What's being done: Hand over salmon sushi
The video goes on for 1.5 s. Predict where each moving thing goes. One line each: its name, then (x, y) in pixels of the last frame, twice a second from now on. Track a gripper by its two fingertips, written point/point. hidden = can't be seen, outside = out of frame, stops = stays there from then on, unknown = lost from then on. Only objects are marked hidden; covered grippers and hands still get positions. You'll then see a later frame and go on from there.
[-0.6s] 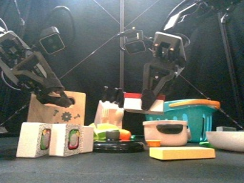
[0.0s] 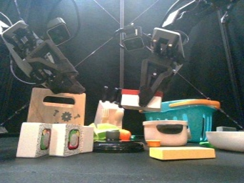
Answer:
red and white salmon sushi block: (141, 100) (132, 92) (127, 87) (126, 86)
left gripper: (78, 73)/(84, 91) (88, 62)/(94, 81) (111, 80)/(111, 93) (118, 84)/(115, 93)
right gripper: (142, 107)/(144, 108) (132, 97)/(135, 100) (126, 92)/(130, 95) (125, 91)/(128, 95)

